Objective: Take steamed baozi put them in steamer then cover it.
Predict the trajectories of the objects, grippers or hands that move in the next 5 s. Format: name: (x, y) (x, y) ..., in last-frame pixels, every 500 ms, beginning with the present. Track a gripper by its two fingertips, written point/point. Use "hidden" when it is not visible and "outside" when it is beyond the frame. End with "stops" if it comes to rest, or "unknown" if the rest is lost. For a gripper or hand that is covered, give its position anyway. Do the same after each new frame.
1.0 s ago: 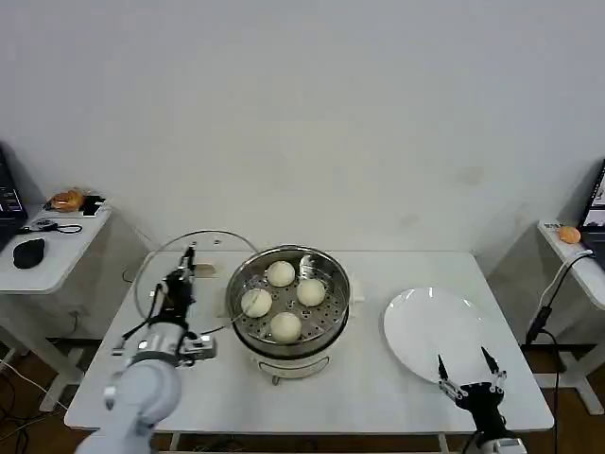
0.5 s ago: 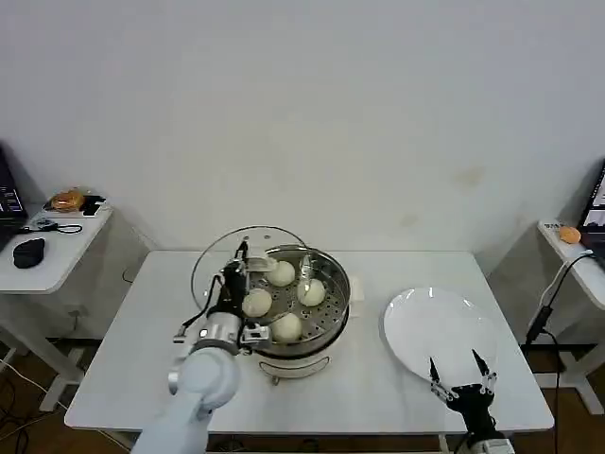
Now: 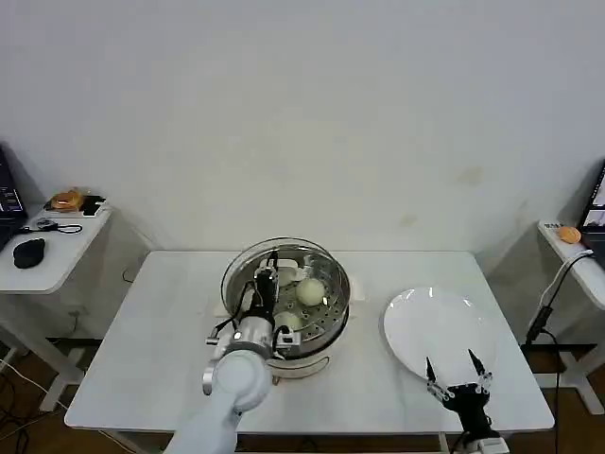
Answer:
robot's left gripper: (280, 255)/(280, 255) (289, 263)/(289, 263) (289, 263)/(289, 264) (287, 252)/(290, 276) (274, 254)/(282, 278) (245, 291)/(269, 317) (195, 293)/(235, 310) (207, 276)/(243, 292) (251, 265)/(278, 289) (273, 263)/(287, 287) (280, 258)/(289, 282)
robot's right gripper: (430, 354)/(466, 347) (427, 355)/(462, 348) (424, 356)/(459, 349) (422, 357)/(457, 350) (419, 358)/(453, 351) (412, 361)/(446, 352) (406, 361)/(439, 352) (405, 364)/(439, 355) stops

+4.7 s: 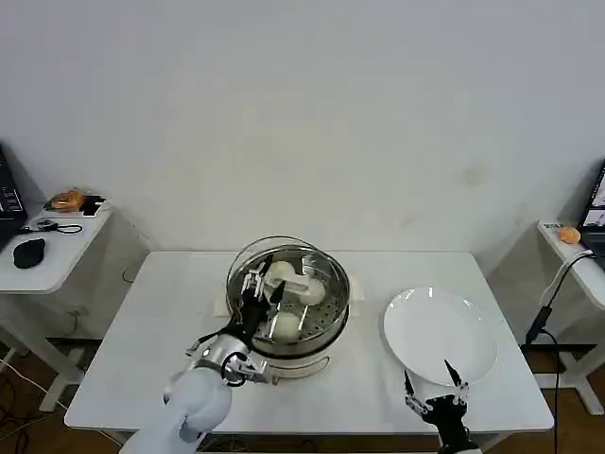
robot's left gripper: (277, 261)/(289, 285) (282, 256)/(292, 281) (291, 257)/(296, 271) (297, 268)/(297, 269) (300, 271)/(300, 271) (298, 267)/(298, 267) (295, 271)/(295, 271) (293, 274)/(293, 274) (289, 269)/(289, 269) (293, 271)/(293, 271) (295, 272)/(295, 272)
robot's right gripper: (407, 367)/(442, 359) (405, 368)/(438, 359) (403, 369)/(437, 360) (401, 368)/(435, 359) (401, 368)/(435, 360) (400, 369)/(433, 360) (398, 370)/(432, 361) (398, 370)/(431, 361) (396, 371)/(429, 362) stops

